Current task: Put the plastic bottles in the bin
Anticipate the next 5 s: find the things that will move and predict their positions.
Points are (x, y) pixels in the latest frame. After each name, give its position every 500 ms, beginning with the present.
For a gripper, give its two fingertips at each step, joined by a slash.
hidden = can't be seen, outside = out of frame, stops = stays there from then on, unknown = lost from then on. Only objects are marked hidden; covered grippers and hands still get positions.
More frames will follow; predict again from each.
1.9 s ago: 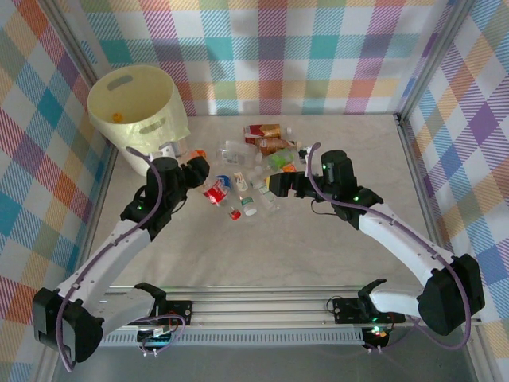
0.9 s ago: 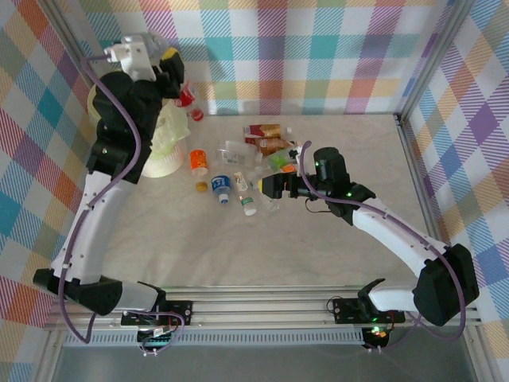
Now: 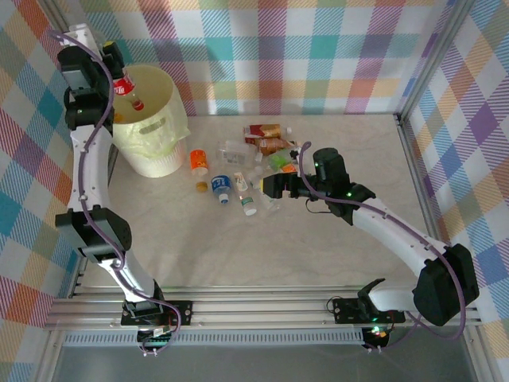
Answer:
clear bottle with red label and red cap: (115, 72) (122, 95) hidden hidden hidden hidden hidden (142, 114) stops
clear bottle with pale label: (264, 191) (264, 191) (264, 191) (264, 191) (264, 191) (264, 191) (264, 191) (264, 191) (264, 189) (260, 177) (255, 166)
robot's left gripper: (88, 49)/(107, 45) (101, 77)/(119, 73) (102, 87)/(129, 81) (109, 82)/(138, 72) (123, 89)/(145, 69) (159, 97)/(178, 80) (170, 119)/(189, 104) (172, 146)/(192, 133) (181, 154)/(201, 142) (216, 162)/(236, 152) (243, 169)/(262, 162)
robot's right gripper: (261, 183)/(280, 180) (261, 185)/(281, 182) (260, 187)/(280, 184) (264, 183)/(285, 182) (284, 183)/(309, 189) (272, 195)/(295, 200) (260, 204)/(281, 199) (262, 208)/(278, 202) (267, 208)/(280, 202) (263, 196)/(277, 191) (254, 189)/(266, 184)

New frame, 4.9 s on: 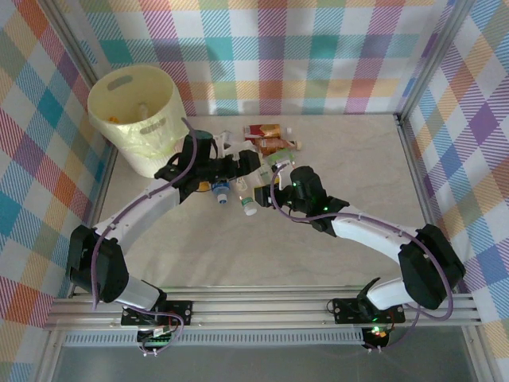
clear bottle with pale label: (256, 167) (252, 164) (248, 161) (238, 154) (210, 142) (159, 116) (121, 72) hidden hidden hidden hidden
robot's left gripper: (241, 170)/(261, 162) (251, 172)/(265, 168) (252, 169)/(263, 166) (242, 165)/(254, 160) (207, 149)/(221, 142) (156, 123)/(172, 114) (117, 76)/(135, 67) (120, 69)/(139, 68) (130, 91)/(149, 94) (137, 94)/(162, 99) (131, 88)/(161, 88)
robot's right gripper: (255, 189)/(267, 183) (250, 189)/(261, 183) (245, 192)/(263, 182) (259, 182)/(283, 171) (271, 184)/(297, 175) (273, 180)/(299, 173) (273, 179)/(300, 173) (270, 185)/(296, 177) (266, 186)/(291, 178) stops

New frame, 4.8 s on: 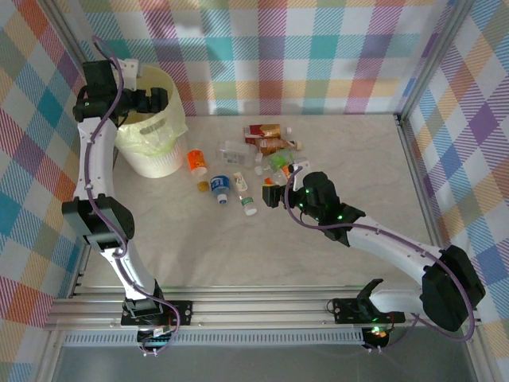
bottle with orange label and gold cap: (198, 168) (198, 168) (198, 168) (198, 168) (198, 168) (199, 168) (200, 167) (202, 168) (202, 170) (201, 166) (198, 153)
robot's left gripper: (135, 93)/(163, 95) (140, 89)/(172, 84) (180, 131)/(212, 124) (185, 161)/(215, 154) (183, 176)/(209, 166) (180, 181)/(203, 172) (190, 173)/(209, 168) (194, 173)/(208, 169) (195, 181)/(208, 177) (193, 176)/(207, 171) (197, 159)/(211, 156)
robot's right gripper: (265, 186)/(291, 178) (266, 185)/(291, 178) (271, 185)/(297, 181) (271, 186)/(298, 181) (271, 186)/(297, 182) (272, 188)/(298, 183) (273, 189)/(300, 184) (273, 189)/(300, 184) (273, 189)/(300, 184) (273, 186)/(299, 181) (261, 190)/(284, 179)

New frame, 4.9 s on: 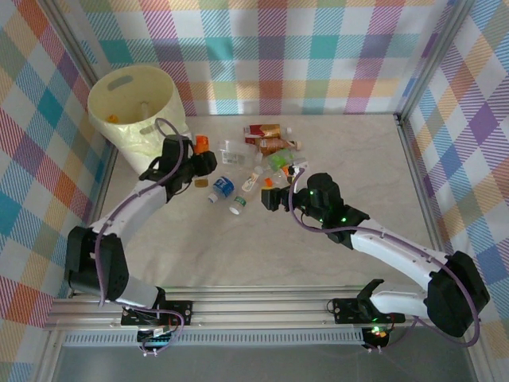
bottle with orange label and gold cap: (201, 158) (185, 132) (169, 106) (145, 82) (121, 82) (116, 97) hidden hidden hidden hidden (134, 117)
robot's left gripper: (197, 163)/(211, 159) (195, 143)/(210, 142) (185, 118)/(201, 116) (139, 85)/(157, 77) (111, 83)/(125, 71) (108, 107)/(120, 93) (110, 107)/(124, 86) (123, 105)/(142, 83) (136, 109)/(159, 89) (185, 136)/(212, 125) (182, 170)/(208, 159)
robot's right gripper: (263, 189)/(287, 179) (256, 193)/(278, 181) (258, 190)/(281, 179) (259, 190)/(282, 179) (260, 193)/(284, 182) (261, 193)/(285, 182) (264, 187)/(289, 179) (272, 182)/(299, 178) (275, 181)/(302, 180) (272, 188)/(297, 194) (239, 197)/(264, 204)

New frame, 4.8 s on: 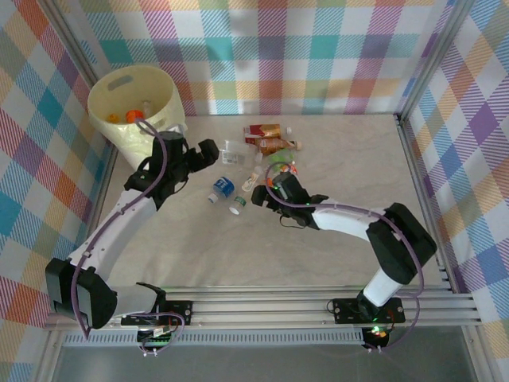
clear bottle with green band and white cap: (247, 191) (247, 191) (246, 186) (245, 181) (244, 177) (240, 176) (236, 175) (230, 176) (223, 177) (196, 136) (170, 96)
robot's left gripper: (185, 158)/(211, 147) (178, 172)/(204, 160) (176, 173)/(202, 160) (177, 173)/(204, 161) (195, 171)/(219, 160) (208, 161)/(228, 153) (220, 161)/(234, 154) (222, 160)/(232, 156) (209, 161)/(221, 155) (185, 125)/(201, 120) (148, 81)/(167, 75)
robot's right gripper: (257, 195)/(280, 203) (230, 202)/(255, 209) (243, 204)/(258, 208) (255, 210)/(266, 210) (246, 198)/(257, 196) (243, 195)/(253, 191) (235, 198)/(244, 193) (231, 199)/(246, 190) (243, 191)/(267, 178) (261, 181)/(289, 173) (262, 179)/(290, 171)

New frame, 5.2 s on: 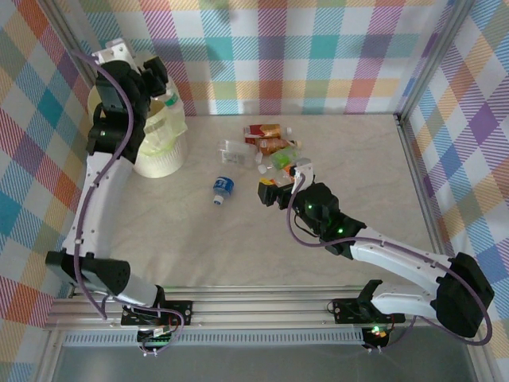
clear bottle with green band and white cap: (159, 80) (133, 75) (143, 94) hidden hidden hidden (153, 107) stops
robot's left gripper: (132, 68)/(151, 61) (105, 63)/(119, 52) (129, 93)/(145, 81) (129, 94)/(151, 75) (149, 86)/(174, 69) (192, 120)/(223, 114) (208, 150)/(237, 150) (212, 170)/(238, 171) (218, 180)/(240, 182) (219, 182)/(236, 185) (217, 183)/(232, 184)
robot's right gripper: (262, 179)/(290, 171) (267, 180)/(295, 173) (275, 181)/(303, 176) (276, 180)/(304, 176) (274, 181)/(302, 177) (271, 183)/(299, 179) (269, 182)/(297, 178) (274, 180)/(302, 178) stops

